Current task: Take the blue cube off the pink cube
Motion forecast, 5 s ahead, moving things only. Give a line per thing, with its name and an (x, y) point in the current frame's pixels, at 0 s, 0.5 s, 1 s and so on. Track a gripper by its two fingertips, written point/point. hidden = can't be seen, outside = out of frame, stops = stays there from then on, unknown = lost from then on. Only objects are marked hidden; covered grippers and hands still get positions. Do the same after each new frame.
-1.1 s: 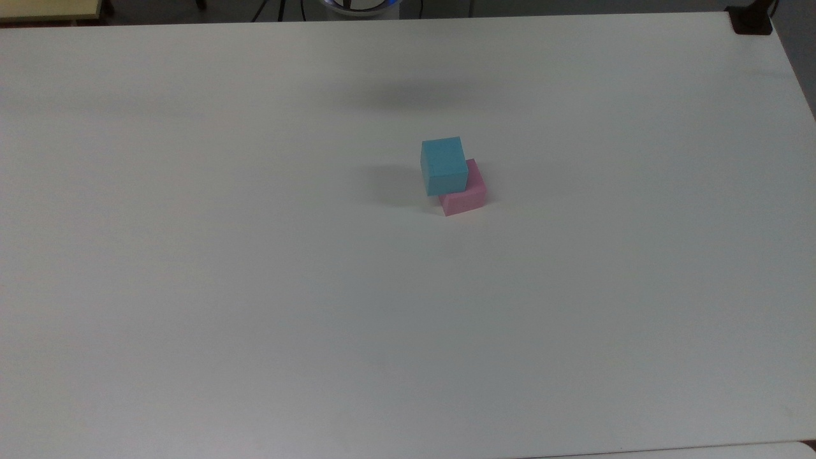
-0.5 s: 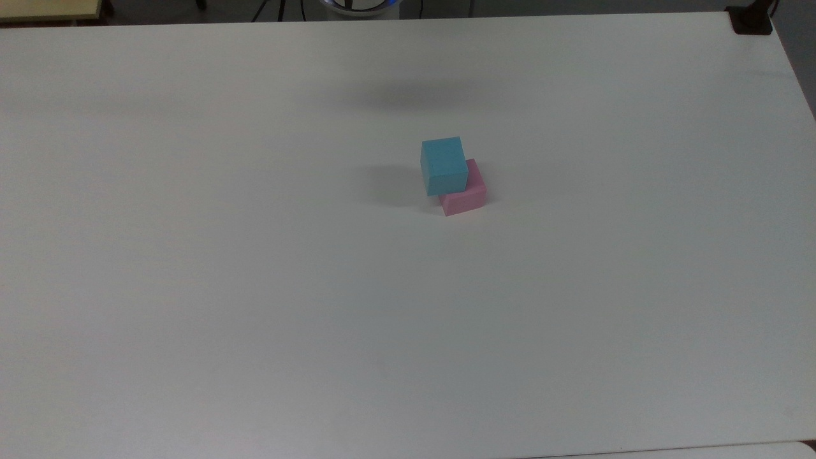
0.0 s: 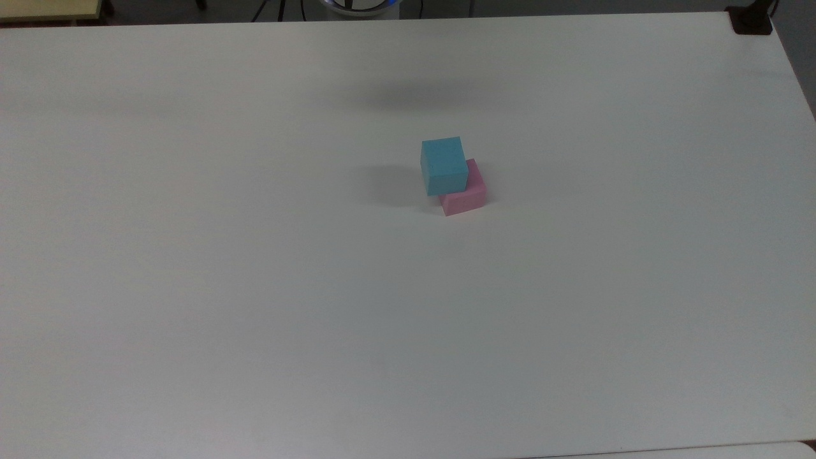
blue cube: (444, 166) (444, 166) (444, 166) (444, 166) (444, 166) (444, 166) (445, 166) (451, 166) (388, 171) (315, 183) (278, 193)
black robot gripper: outside (271, 7)/(351, 14) (315, 56)/(389, 46) (365, 101)/(436, 92) (405, 146)/(471, 142) (413, 161)/(477, 157) (421, 169)/(480, 163) (428, 171)/(474, 166) (366, 173)/(411, 169) (292, 184)/(337, 182) (256, 195)/(300, 193)

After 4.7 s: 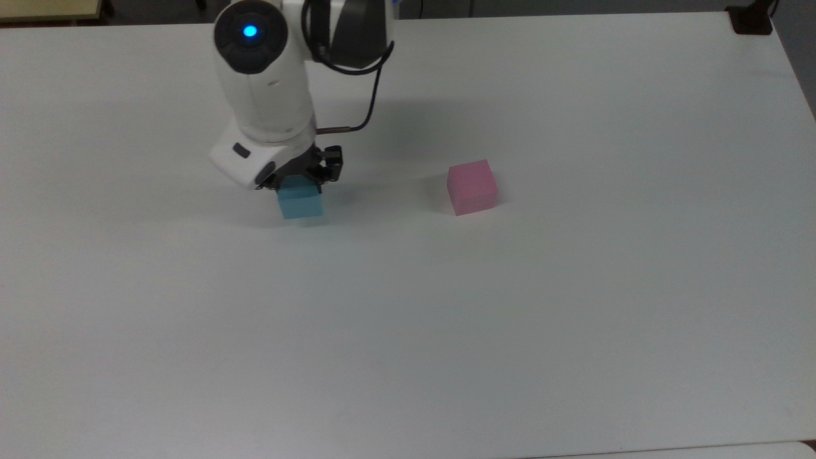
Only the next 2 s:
blue cube: (298, 191) (262, 196) (265, 213) stops
black robot gripper: (277, 193)/(320, 191) (239, 197)/(283, 196) (241, 215)/(286, 212) (211, 195)/(277, 196) (186, 97)/(260, 116)

